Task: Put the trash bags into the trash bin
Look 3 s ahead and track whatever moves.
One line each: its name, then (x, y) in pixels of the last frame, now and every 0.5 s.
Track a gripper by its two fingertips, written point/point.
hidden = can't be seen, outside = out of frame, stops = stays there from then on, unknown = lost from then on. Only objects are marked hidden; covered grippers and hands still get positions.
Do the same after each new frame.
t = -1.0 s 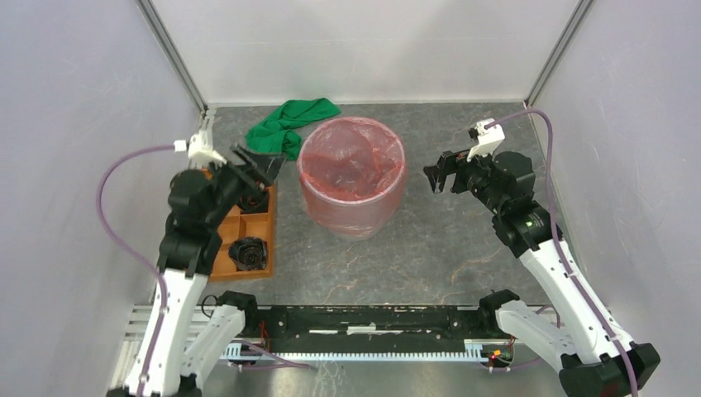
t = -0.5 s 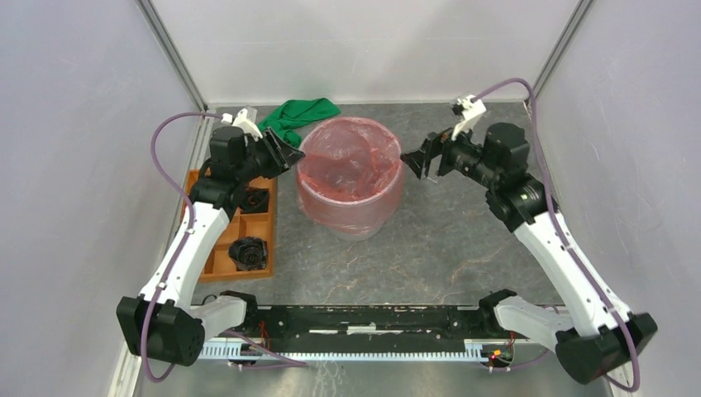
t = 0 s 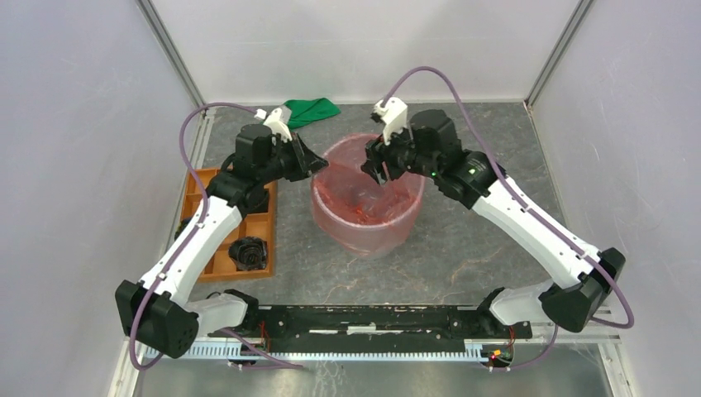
bin lined with red bag: (367, 194) (378, 216) stops
robot's left gripper: (324, 164)/(326, 163) (338, 182)/(340, 182) (337, 184)/(338, 184) (333, 183)/(335, 182) (334, 185)/(337, 184) (306, 176)/(328, 174) (258, 153)/(278, 166)
robot's right gripper: (363, 166)/(378, 152) (373, 216)/(374, 215) (381, 232)/(381, 232) (376, 240)/(379, 235) (365, 223)/(378, 206) (427, 197)/(458, 169) (491, 181)/(526, 159)

